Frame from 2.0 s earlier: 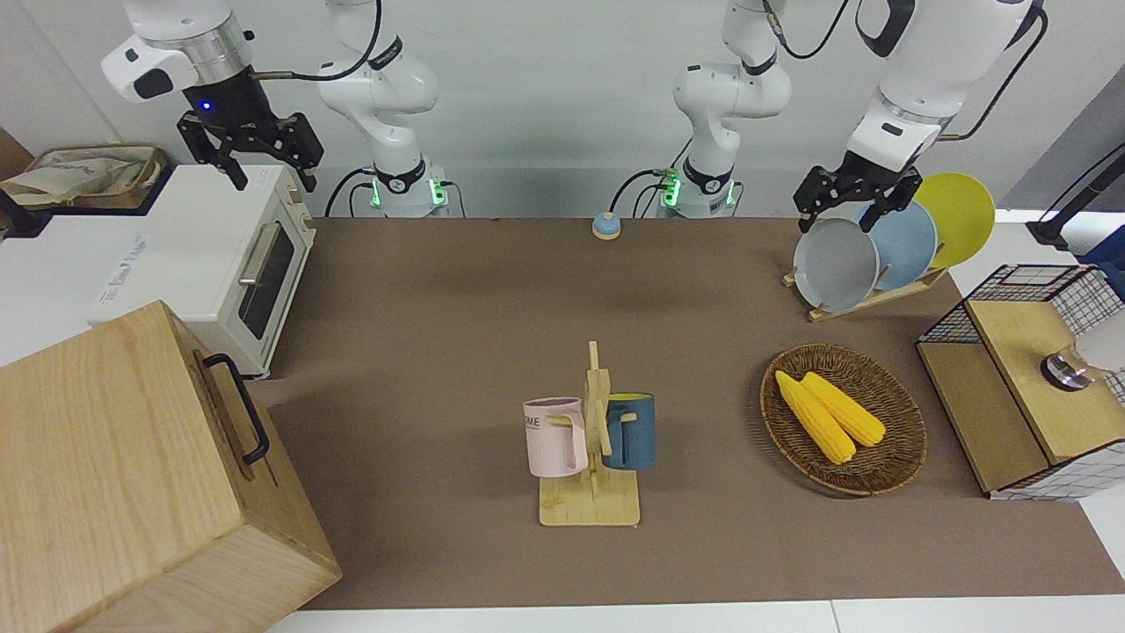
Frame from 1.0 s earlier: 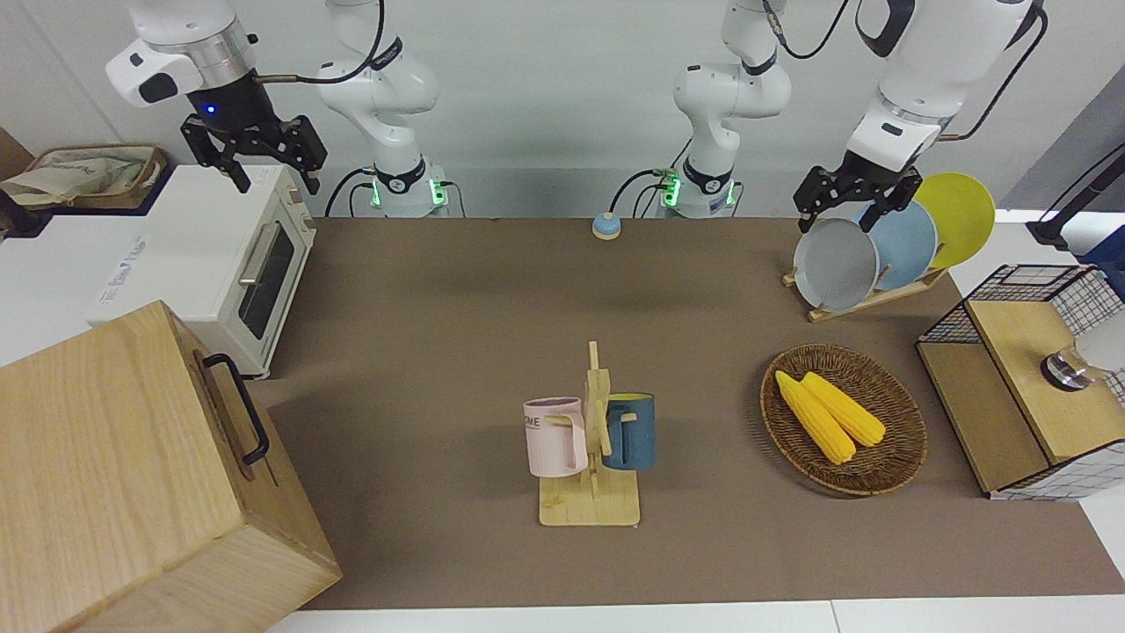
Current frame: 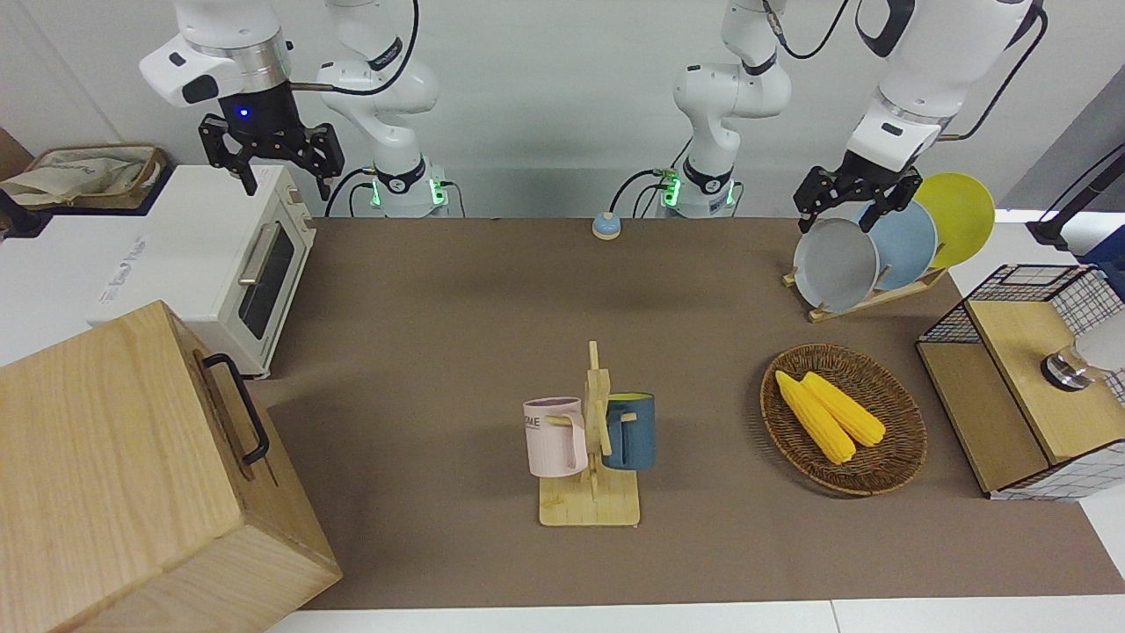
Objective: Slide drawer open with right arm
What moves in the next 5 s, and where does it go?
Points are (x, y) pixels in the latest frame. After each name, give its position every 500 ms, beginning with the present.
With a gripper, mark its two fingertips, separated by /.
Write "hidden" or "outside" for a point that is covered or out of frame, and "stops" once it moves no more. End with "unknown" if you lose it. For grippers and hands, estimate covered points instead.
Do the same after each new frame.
left gripper: (251, 193)/(327, 197) (269, 214)/(343, 228) (286, 235)/(358, 260) (291, 242)/(360, 269) (294, 247)/(360, 276) (294, 252)/(358, 282) (290, 258)/(351, 288) (287, 274)/(344, 304) (286, 296)/(337, 324) (282, 304)/(330, 334) (285, 315)/(329, 343)

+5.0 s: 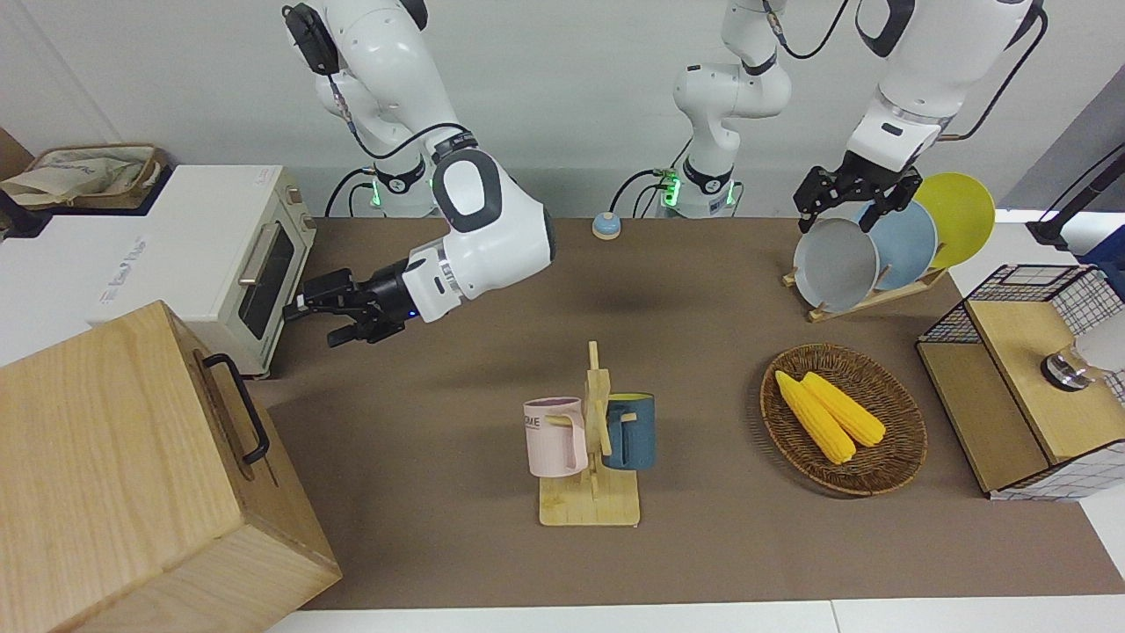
left gripper: (285, 315)/(329, 343) (282, 330)/(325, 358) (279, 345)/(322, 373) (275, 360)/(317, 388) (264, 377)/(305, 404) (252, 394)/(293, 419) (227, 407)/(265, 429) (230, 410)/(252, 426) (244, 408)/(254, 419) (249, 405)/(260, 415) (255, 401)/(266, 412)

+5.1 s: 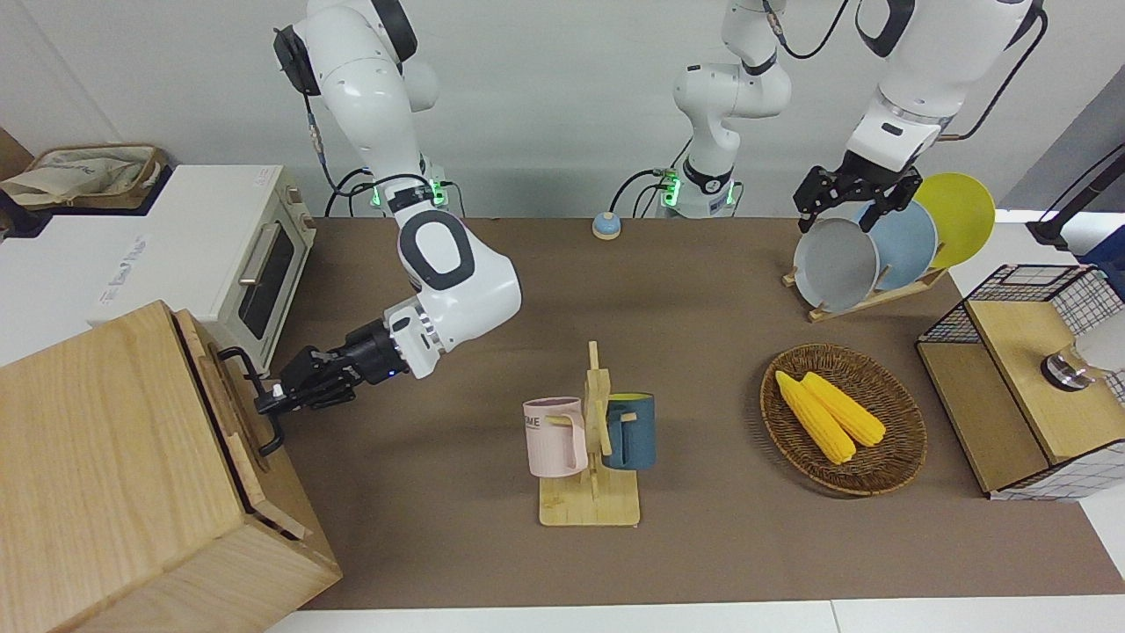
wooden drawer with black handle: (151, 477) (196, 452) (221, 437) (256, 418) (291, 398) (318, 383) stops
small green box: hidden (222, 410) (248, 395) (285, 377) (321, 358) (350, 341) stops
left gripper: (257, 401)/(267, 411) (306, 375)/(316, 386) (334, 360)/(343, 370) (370, 340)/(379, 351) (406, 321)/(414, 331) (434, 304)/(443, 315) (435, 302)/(445, 314) (440, 287)/(457, 308) (452, 273)/(471, 301) (462, 262)/(483, 289) (453, 245)/(488, 265)

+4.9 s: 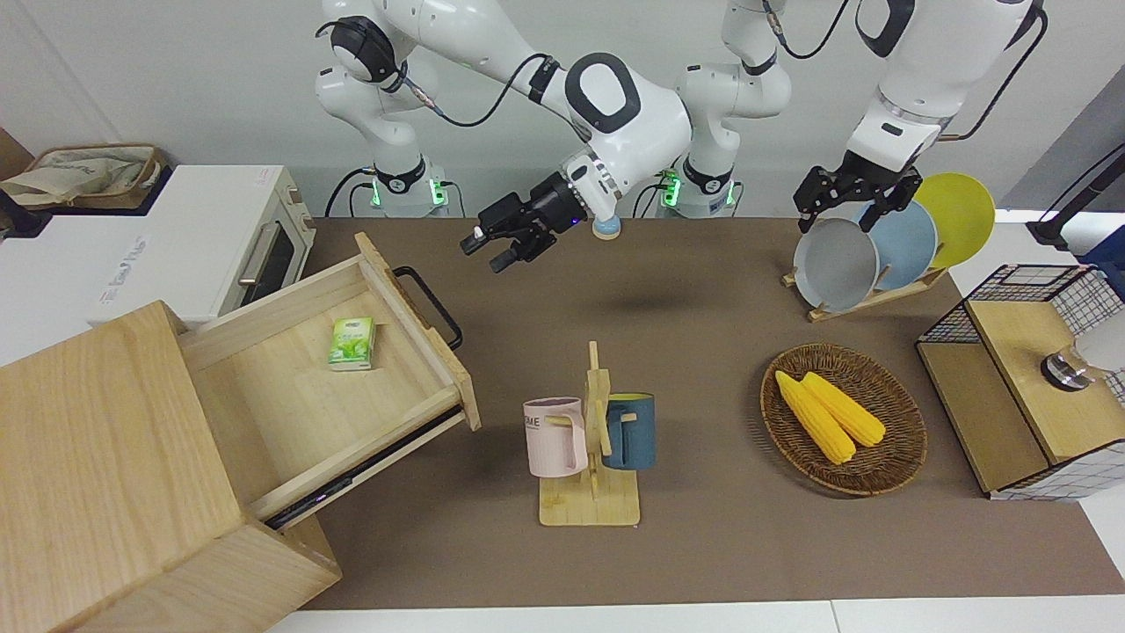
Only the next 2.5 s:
left gripper: (462, 248)/(494, 269) (395, 224)/(452, 237) (297, 212)/(370, 218) (246, 211)/(323, 212) (238, 213)/(314, 212) (232, 215)/(306, 211)

